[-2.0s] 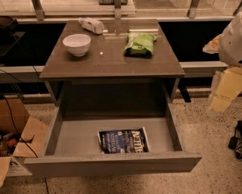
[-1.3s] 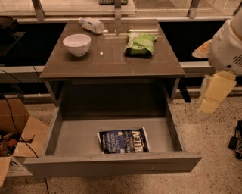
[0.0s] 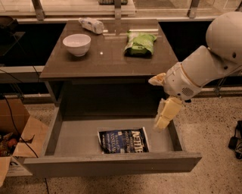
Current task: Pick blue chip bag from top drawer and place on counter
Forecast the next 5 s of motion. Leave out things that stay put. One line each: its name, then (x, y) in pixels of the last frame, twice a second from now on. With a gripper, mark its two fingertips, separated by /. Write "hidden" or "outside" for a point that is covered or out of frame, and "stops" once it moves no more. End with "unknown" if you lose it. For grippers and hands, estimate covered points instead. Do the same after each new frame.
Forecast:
robot gripper: (149, 81)/(157, 130) (144, 85)/(149, 132) (133, 94)/(138, 136) (127, 103)/(131, 143) (125, 113)/(128, 152) (124, 115)/(127, 154) (124, 115)/(127, 154) (125, 97)/(126, 132) (129, 78)/(127, 122) (125, 86)/(125, 128) (121, 100)/(121, 141)

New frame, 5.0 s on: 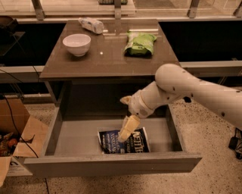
blue chip bag: (123, 141) (123, 141) (123, 141) (123, 141) (123, 141) (123, 141) (123, 141) (123, 138) (122, 132) (124, 111) (129, 84)
robot gripper: (121, 100)/(121, 141) (120, 111)/(119, 151) (122, 112)/(120, 152) (122, 105)/(119, 146) (122, 109)/(119, 148) (123, 115)/(119, 152) (123, 122)/(118, 155) (122, 123)/(115, 147) (121, 120)/(116, 135) (124, 100)/(119, 114) (128, 72)/(123, 87)

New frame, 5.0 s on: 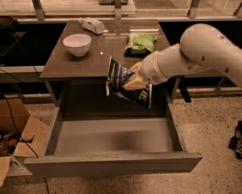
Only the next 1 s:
blue chip bag: (129, 84) (127, 63) (124, 50)
robot gripper: (128, 72)/(123, 87) (127, 50)/(122, 66) (122, 36)/(118, 53)

